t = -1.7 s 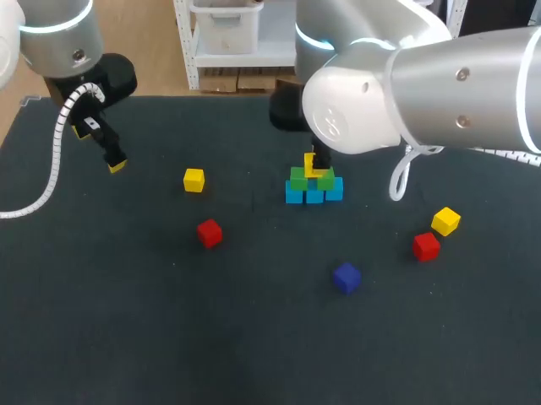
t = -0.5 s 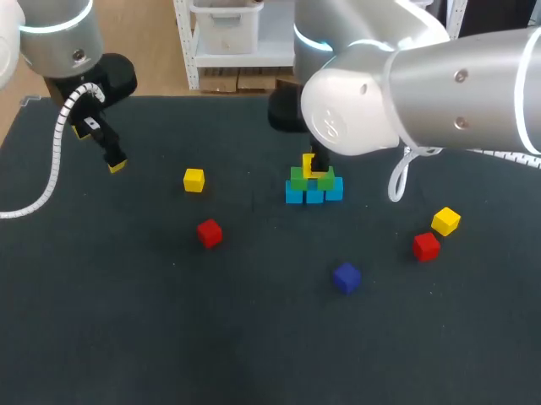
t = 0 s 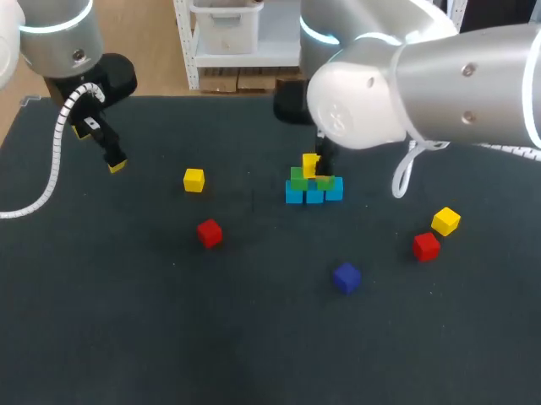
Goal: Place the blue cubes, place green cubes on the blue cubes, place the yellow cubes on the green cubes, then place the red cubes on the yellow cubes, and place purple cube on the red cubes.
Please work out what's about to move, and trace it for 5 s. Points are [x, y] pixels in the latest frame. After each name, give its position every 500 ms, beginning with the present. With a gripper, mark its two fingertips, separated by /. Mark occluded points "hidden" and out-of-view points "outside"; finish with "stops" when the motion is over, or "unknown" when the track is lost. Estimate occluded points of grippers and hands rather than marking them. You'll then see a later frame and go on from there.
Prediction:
yellow cube: [445, 221] [445, 221] [445, 221] [445, 221] [445, 221] [445, 221] [445, 221] [436, 210] [411, 186] [386, 161] [364, 152]
robot's right gripper: [322, 180]/[323, 143] [370, 166]/[380, 130] [410, 180]/[426, 146] [430, 199]/[451, 166] [442, 221]/[464, 190] [439, 225]/[457, 201] [441, 227]/[455, 209] [442, 220]/[448, 210] [429, 178]/[430, 165] [389, 162]/[388, 147] [366, 156]/[364, 142]

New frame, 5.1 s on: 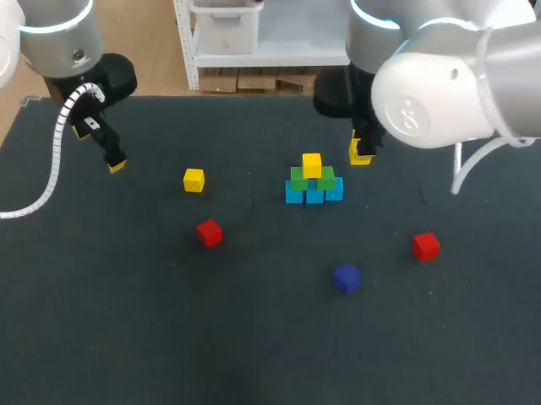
yellow cube: [360, 152] [346, 157] [337, 159] [334, 161] [332, 162] stops
robot's right gripper: [362, 158]/[359, 144] [347, 162]/[344, 148] [339, 165]/[336, 152] [334, 167]/[332, 154] [332, 167]/[329, 155] [331, 167]/[329, 155] [330, 168]/[328, 156] [331, 170]/[330, 157] [331, 170]/[329, 158] [331, 171]/[330, 158] [333, 179]/[329, 150]

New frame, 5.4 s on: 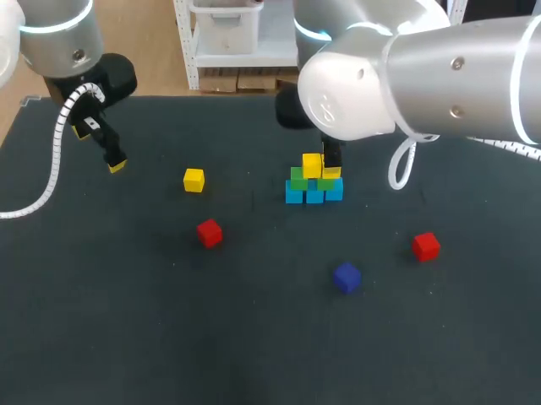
robot's right gripper: [332, 172]/[330, 156] [331, 171]/[329, 156] [331, 171]/[329, 155] [333, 171]/[331, 136] [367, 143]/[375, 106] [415, 141]/[429, 106] [447, 150]/[466, 118] [472, 159]/[494, 129] [475, 165]/[496, 134] stops

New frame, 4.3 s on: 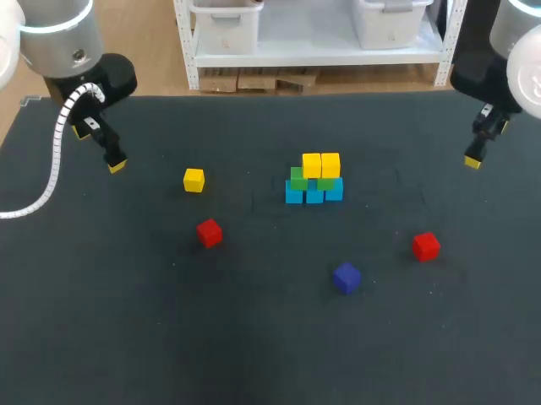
yellow cube: [194, 181] [194, 181] [194, 181] [194, 181] [194, 181] [194, 181] [194, 181] [194, 181] [191, 182] [196, 171] [213, 159]
robot's left gripper: [84, 136]/[113, 167] [85, 136]/[114, 167] [104, 144]/[123, 180] [159, 156]/[155, 195] [190, 156]/[178, 191] [195, 160]/[184, 193] [202, 169]/[193, 202] [195, 165]/[189, 196] [198, 175]/[195, 187] [195, 168]/[195, 179] [211, 145]/[212, 157]

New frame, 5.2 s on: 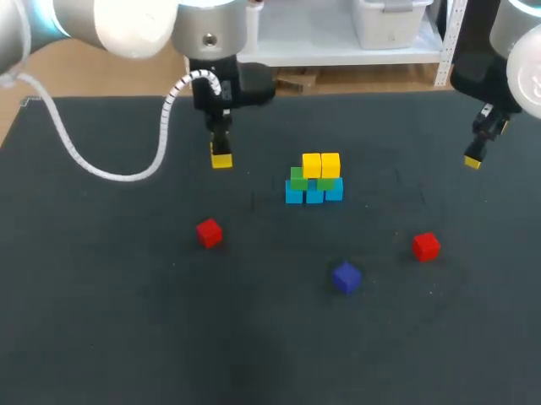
yellow cube: [221, 155] [250, 160] [275, 164] [286, 164] [295, 168] stops
robot's left gripper: [222, 147]/[223, 159] [256, 156]/[257, 169] [277, 154]/[277, 167] [285, 157]/[287, 169] [296, 160]/[297, 172] [294, 159]/[295, 171] [295, 156]/[296, 169] [295, 159]/[295, 171] [294, 159]/[295, 171] [295, 158]/[296, 170] [291, 143]/[293, 177]

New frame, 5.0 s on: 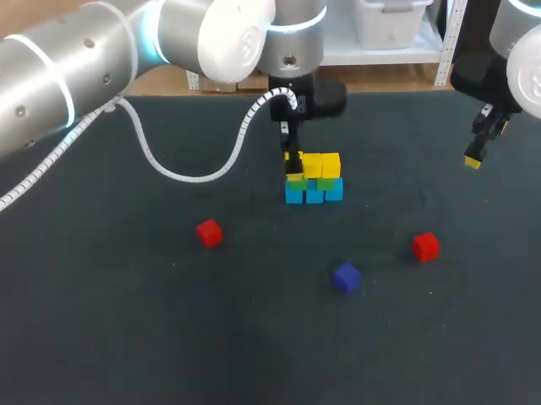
red cube: [210, 233] [210, 233] [210, 233] [210, 233] [210, 233] [210, 233] [209, 233] [204, 212] [200, 191] [216, 176] [246, 165]
robot's left gripper: [291, 143]/[293, 177] [250, 133]/[263, 167] [207, 151]/[230, 186] [178, 180]/[202, 217] [193, 206]/[212, 244] [198, 215]/[216, 252] [198, 219]/[212, 245] [201, 220]/[207, 232] [197, 195]/[202, 208] [202, 172]/[205, 187] [239, 154]/[240, 169]

